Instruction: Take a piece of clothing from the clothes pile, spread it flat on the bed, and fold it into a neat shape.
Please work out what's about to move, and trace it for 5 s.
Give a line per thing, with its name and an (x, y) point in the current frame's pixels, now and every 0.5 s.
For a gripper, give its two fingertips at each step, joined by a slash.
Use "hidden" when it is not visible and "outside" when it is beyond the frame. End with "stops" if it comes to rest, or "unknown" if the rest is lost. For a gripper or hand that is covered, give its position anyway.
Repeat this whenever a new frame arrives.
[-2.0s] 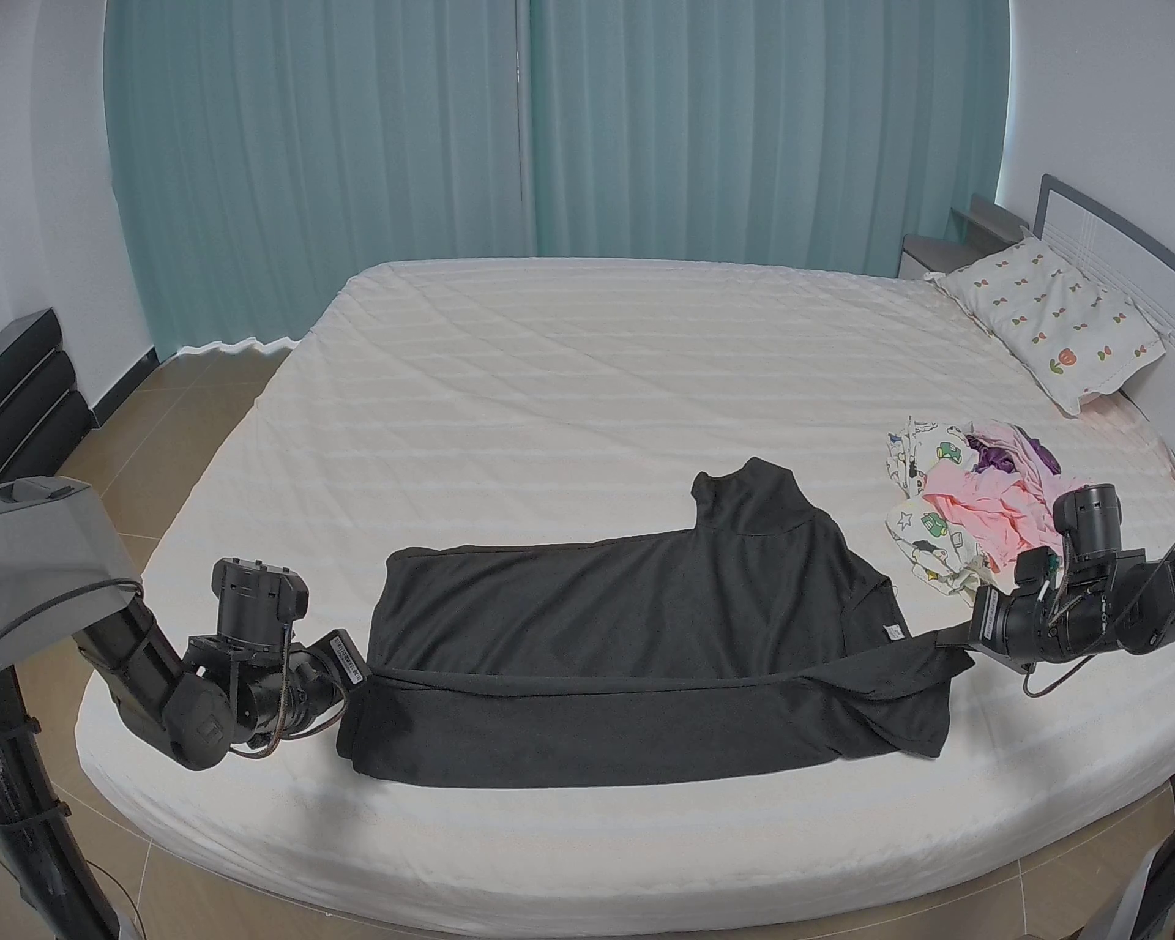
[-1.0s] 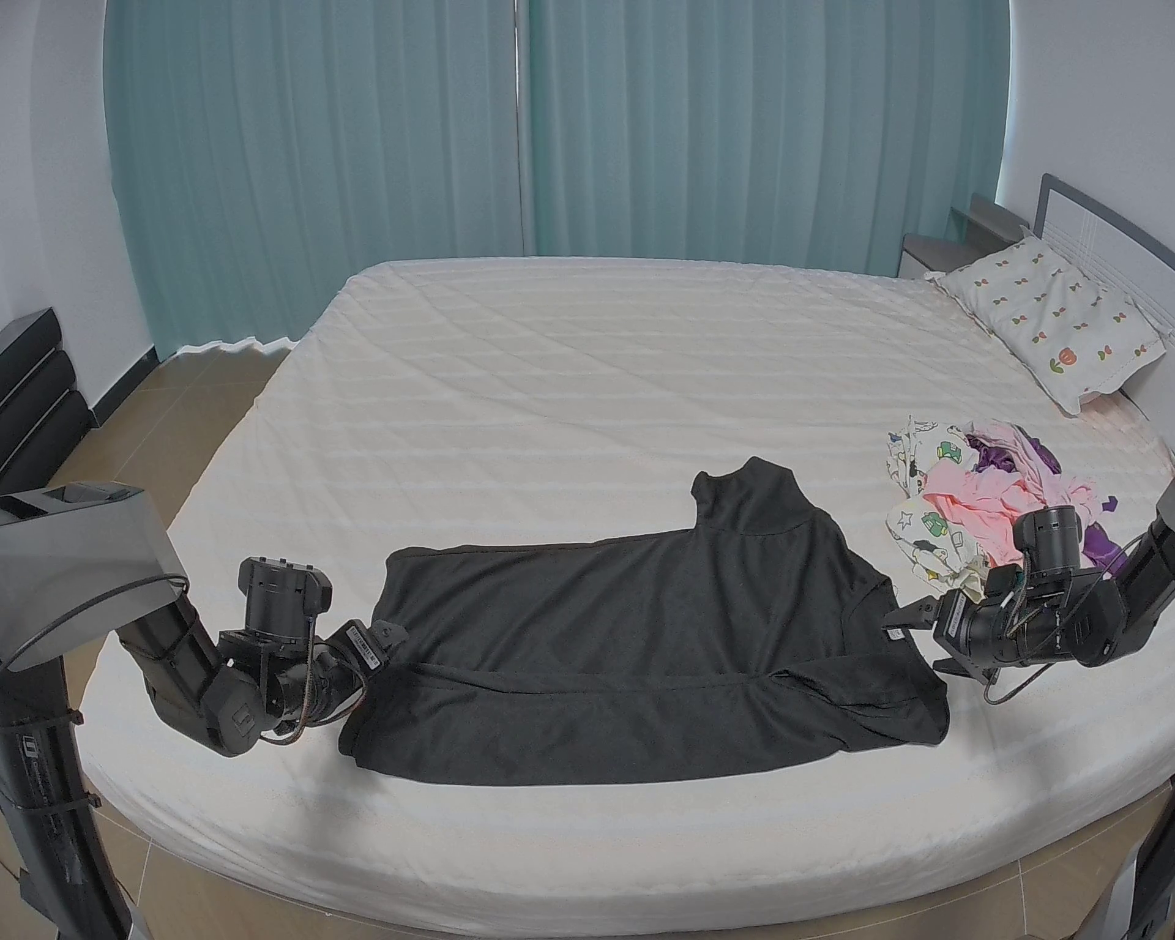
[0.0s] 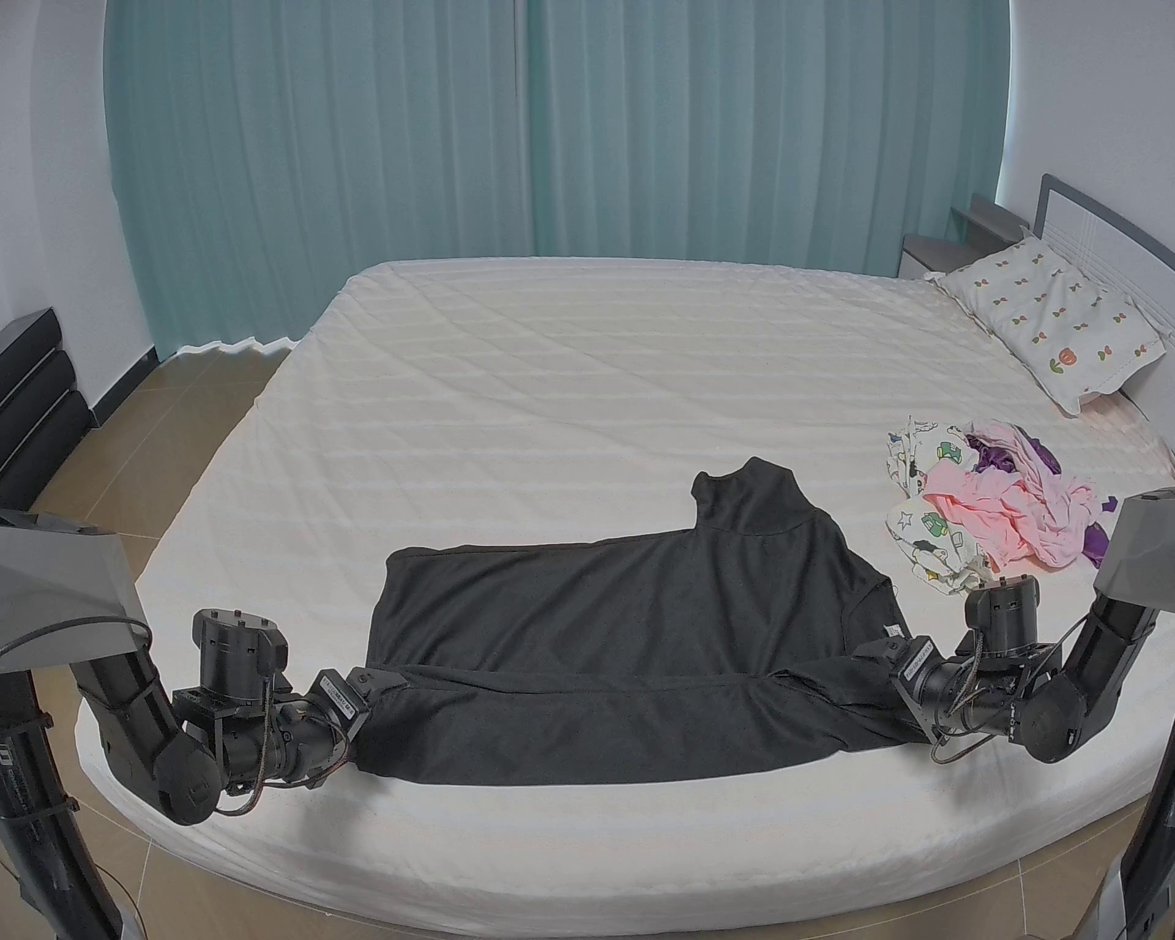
robot's right gripper: (859, 647)/(898, 706) (857, 659)/(896, 717) (880, 688)/(882, 691) (880, 684)/(892, 701) (861, 658)/(898, 716) (871, 673)/(884, 696) (878, 677)/(880, 681) (884, 663)/(886, 667) (902, 684)/(904, 687) (908, 706)/(922, 718) (892, 682)/(939, 727)

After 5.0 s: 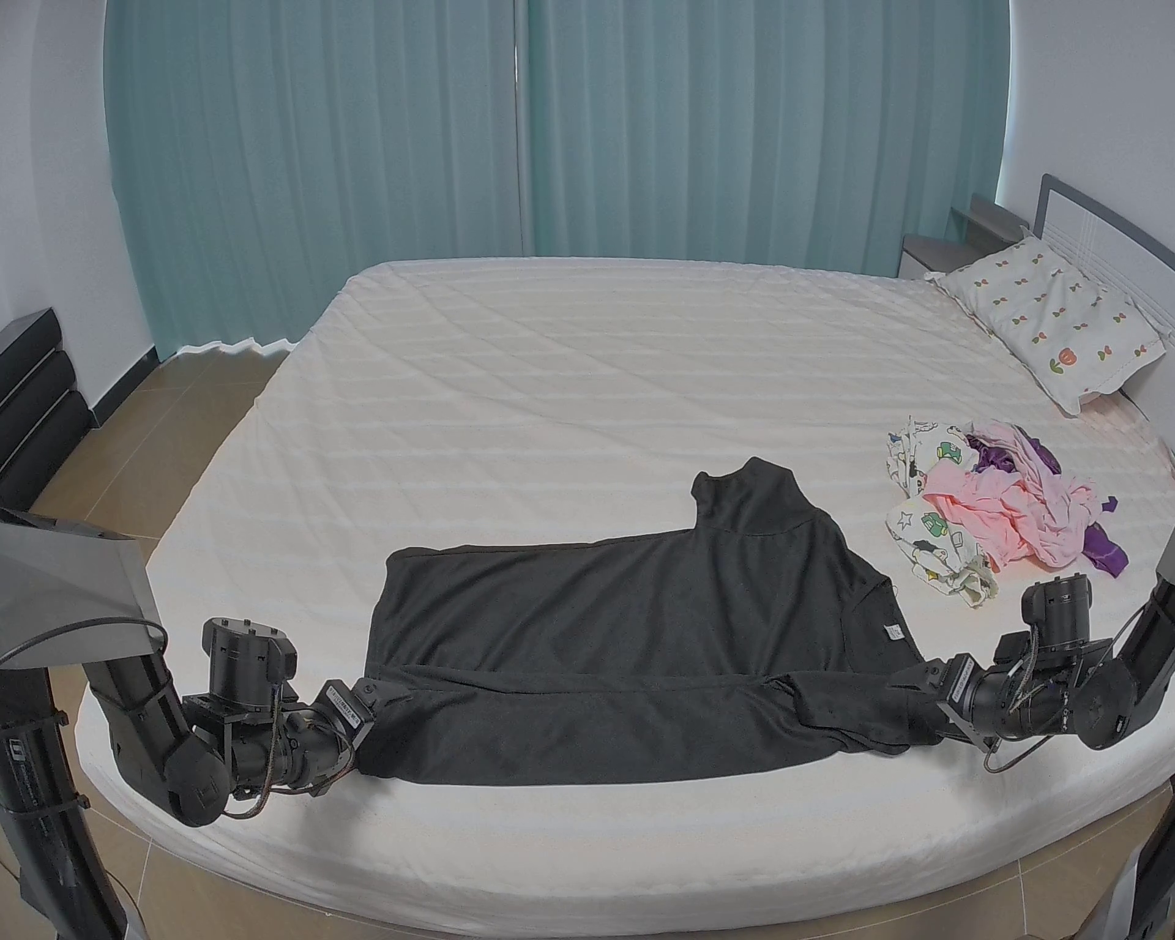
black T-shirt: (666, 648) (666, 648) (666, 648) (666, 648) (666, 648) (666, 648) (666, 648) (663, 630) (661, 616) stops
robot's right gripper: (892, 682)/(939, 727) (874, 645)/(912, 694) (869, 660)/(909, 704) (895, 676)/(897, 679) (899, 656)/(901, 659) (892, 629)/(926, 675) (889, 648)/(923, 703) (865, 667)/(898, 729) (843, 628)/(871, 694) (833, 616)/(859, 683) (849, 654)/(850, 658)

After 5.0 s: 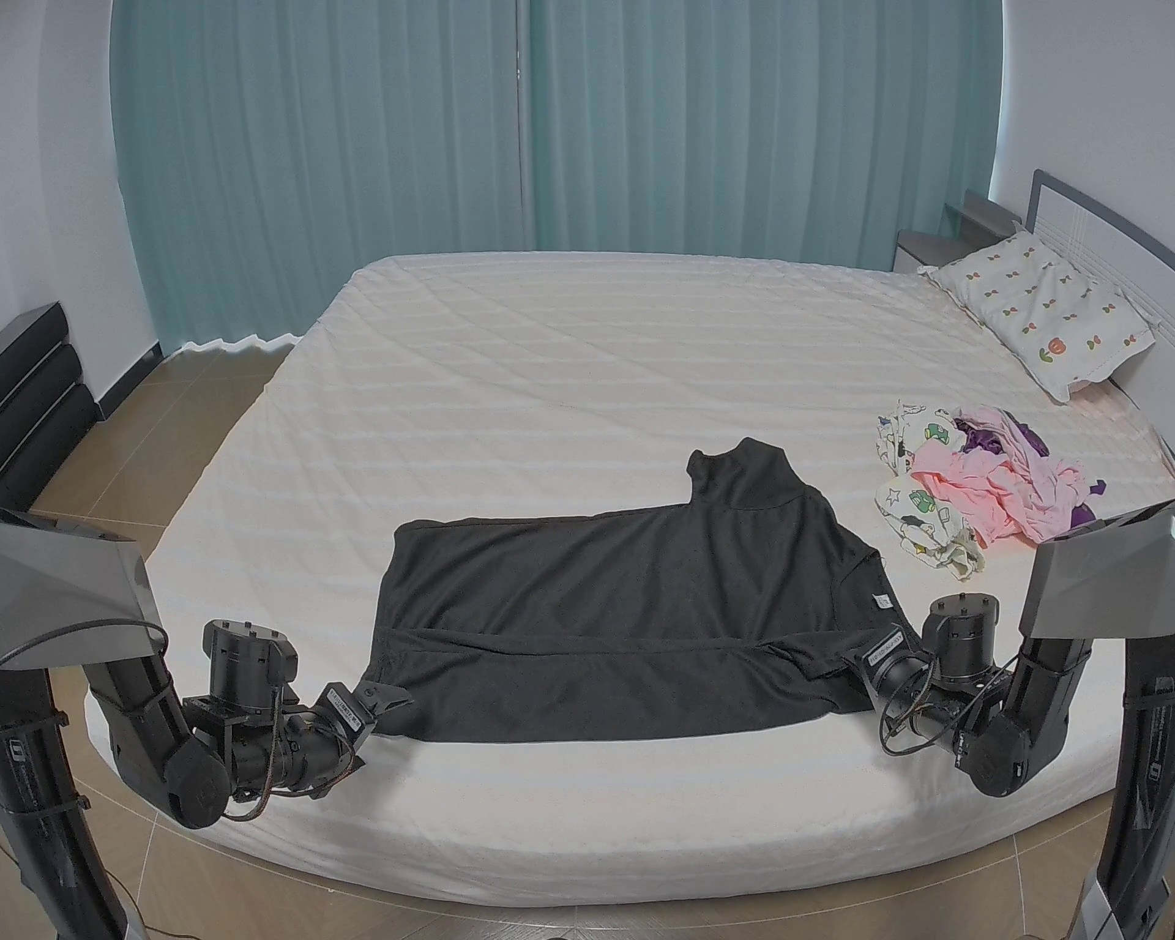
black T-shirt: (661, 613) (661, 613) (661, 613) (661, 613) (664, 649) (666, 668) stops
robot's left gripper: (363, 760)/(409, 698) (363, 760)/(409, 698) (363, 760)/(409, 698) (363, 759)/(409, 697) (360, 750)/(404, 687) (330, 756)/(393, 712) (340, 738)/(409, 702) (354, 761)/(413, 733) (364, 771)/(368, 770) (330, 785)/(393, 759) (345, 714)/(413, 677)
robot's right gripper: (849, 654)/(850, 658) (868, 668)/(870, 671) (848, 669)/(889, 716) (873, 618)/(909, 674) (879, 600)/(910, 658) (876, 616)/(908, 673) (878, 625)/(909, 681) (874, 631)/(906, 687) stops

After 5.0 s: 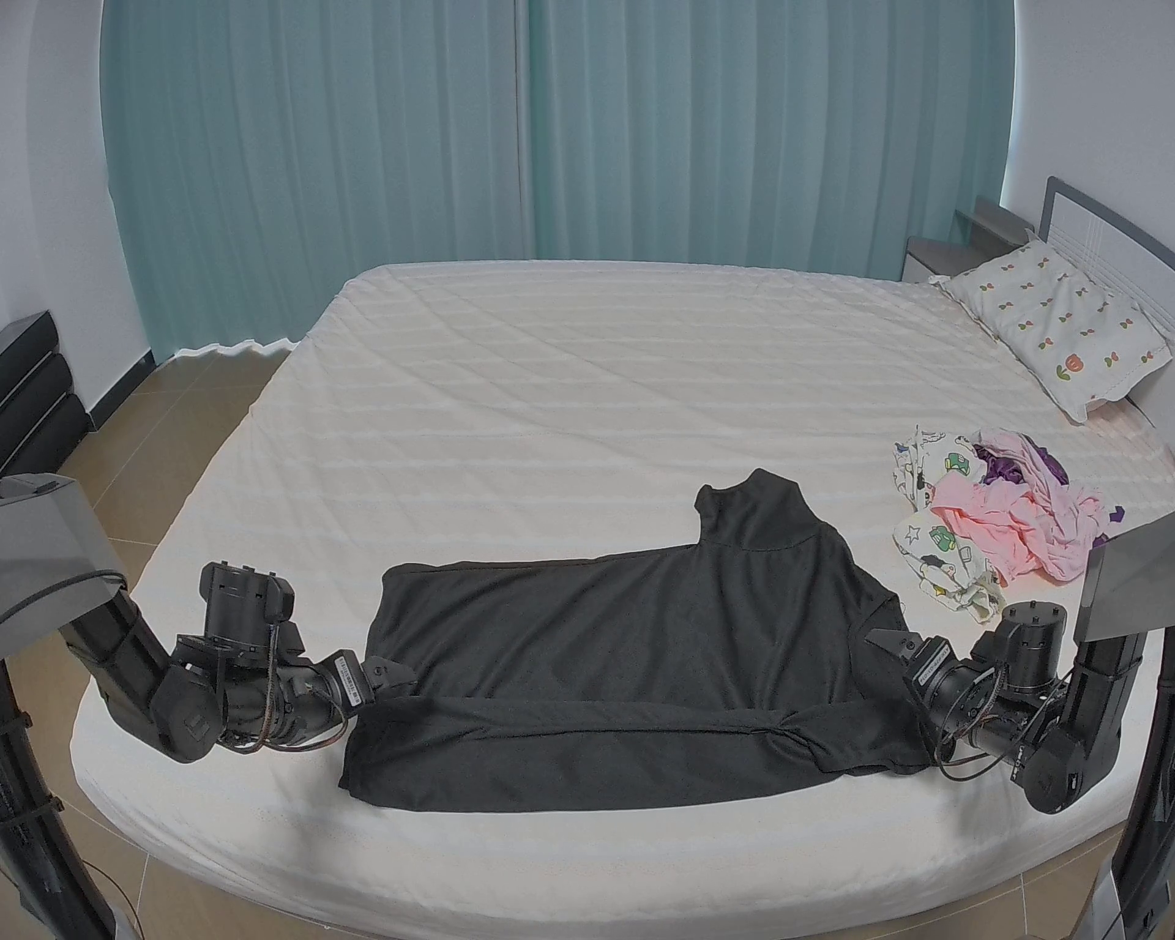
robot's left gripper: (345, 714)/(413, 677) (363, 708)/(428, 676) (366, 714)/(429, 685) (392, 709)/(396, 707) (387, 699)/(392, 697) (385, 690)/(389, 688) (382, 687)/(386, 685) (379, 687)/(384, 685) (360, 684)/(364, 682) (350, 694)/(355, 692) (339, 718)/(344, 716)
robot's right gripper: (872, 635)/(904, 691) (861, 644)/(895, 699) (854, 650)/(889, 703) (853, 656)/(890, 707) (863, 667)/(910, 701) (875, 667)/(920, 688) (871, 686)/(915, 702) (901, 691)/(904, 692) (924, 670)/(926, 671) (942, 658)/(945, 660) (958, 661)/(960, 662)

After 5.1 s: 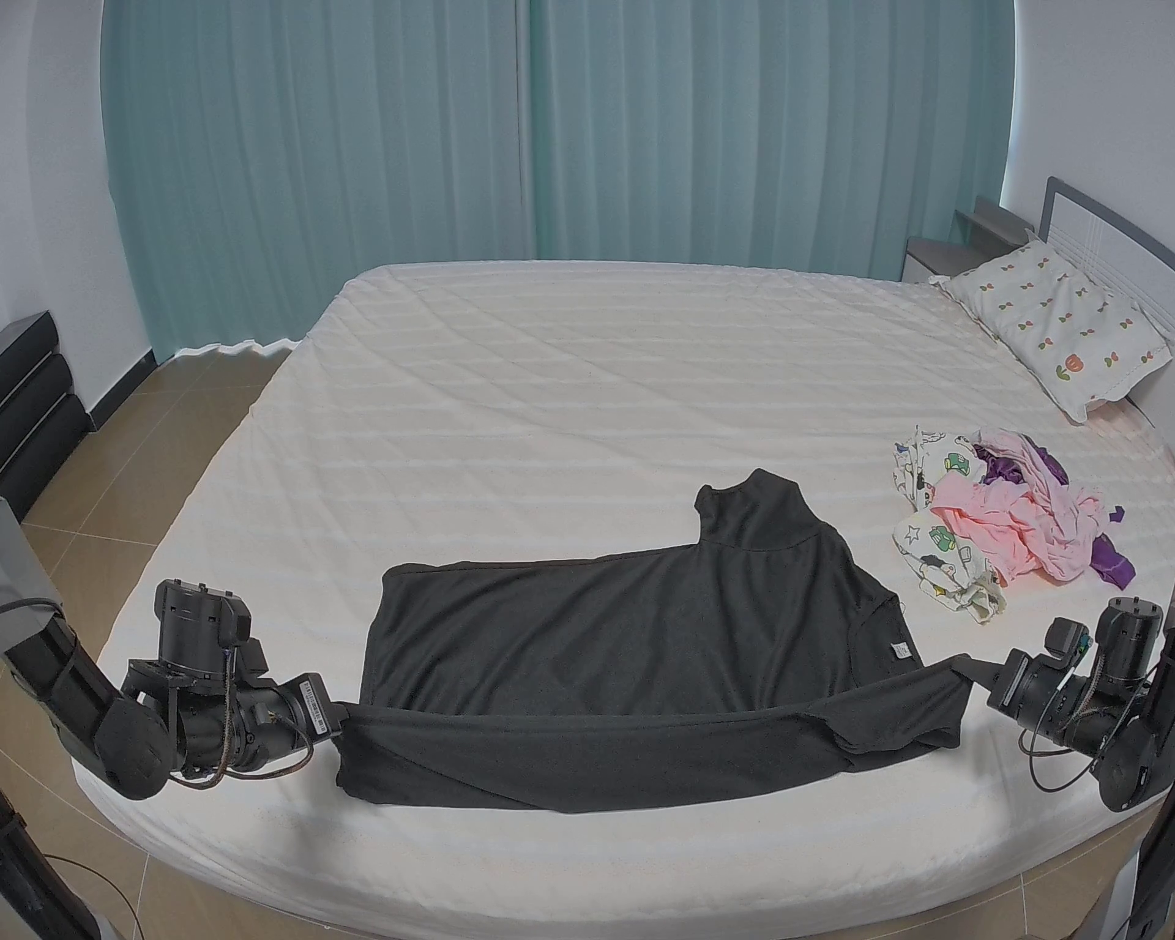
black T-shirt: (668, 666) (668, 665) (668, 665) (668, 665) (668, 665) (663, 664) (656, 664) (643, 673) (643, 699) (643, 709) (643, 709)
robot's left gripper: (339, 716)/(344, 714) (358, 695)/(362, 692) (371, 685)/(375, 683) (379, 689)/(382, 686) (369, 705)/(399, 681) (331, 709)/(385, 662) (328, 705)/(381, 657) (326, 701)/(379, 652) (323, 677)/(374, 626) (335, 626)/(391, 586) (359, 620)/(389, 600)
robot's right gripper: (959, 660)/(961, 661) (944, 658)/(946, 659) (920, 655)/(922, 656) (906, 655)/(908, 657) (890, 653)/(919, 670) (925, 619)/(952, 663) (927, 619)/(953, 664) (922, 624)/(949, 668) (917, 627)/(945, 671) (916, 630)/(944, 674) (908, 635)/(937, 677)

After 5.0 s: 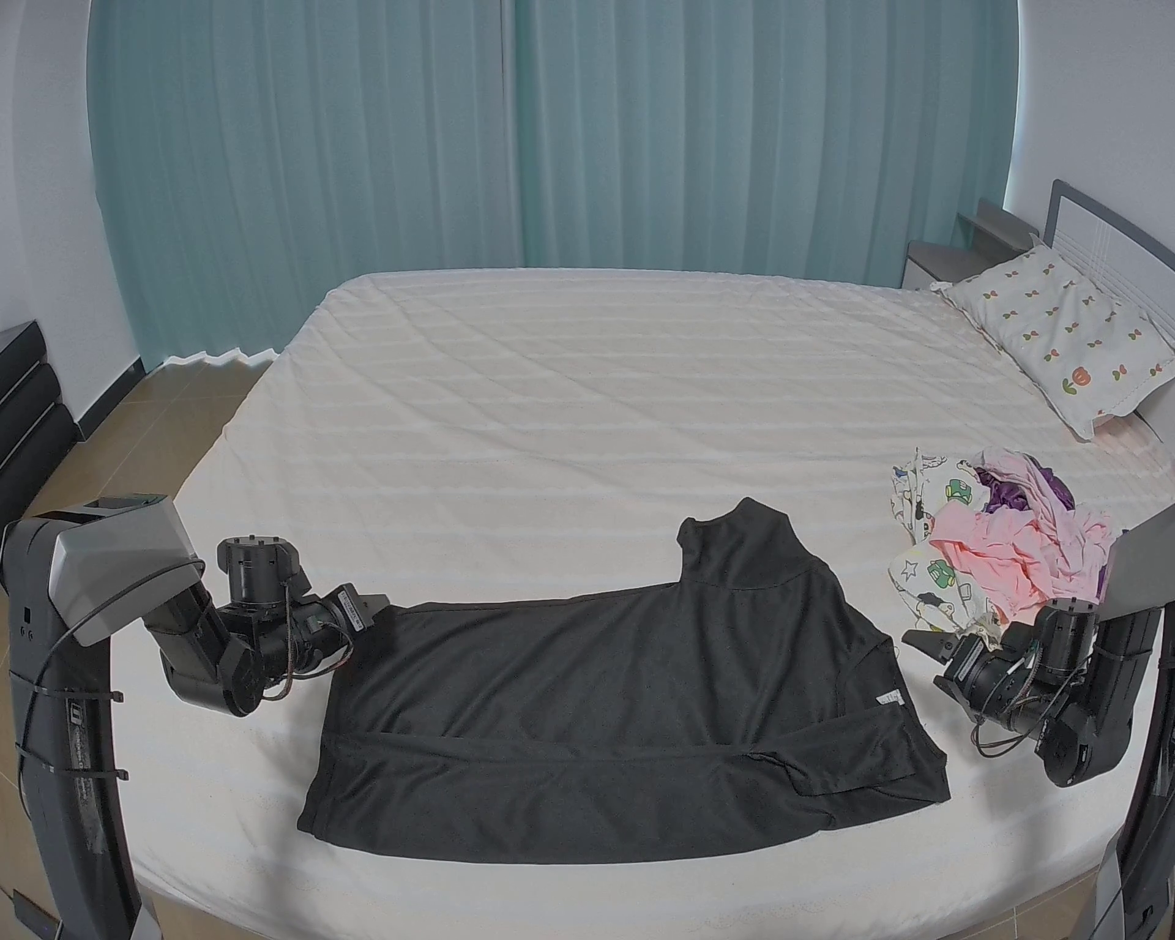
black T-shirt: (643, 709) (641, 707) (641, 707) (641, 707) (640, 706) (639, 703) (630, 699) (624, 690) (625, 691) (624, 700) (621, 716)
robot's left gripper: (359, 620)/(389, 600) (356, 603)/(359, 601) (356, 602)/(360, 600) (366, 610)/(369, 607) (365, 610)/(368, 608) (354, 598)/(357, 596) (338, 577)/(342, 574) (322, 568)/(326, 565) (318, 565)/(321, 563) (321, 574)/(325, 572) (320, 610)/(323, 607)
robot's right gripper: (908, 635)/(937, 677) (861, 598)/(897, 636) (800, 521)/(848, 551) (774, 542)/(824, 563) (792, 556)/(804, 562) (819, 547)/(822, 549) (822, 528)/(825, 530) (829, 522)/(832, 524) (844, 514)/(847, 516) (857, 535)/(859, 537) (867, 600)/(870, 601)

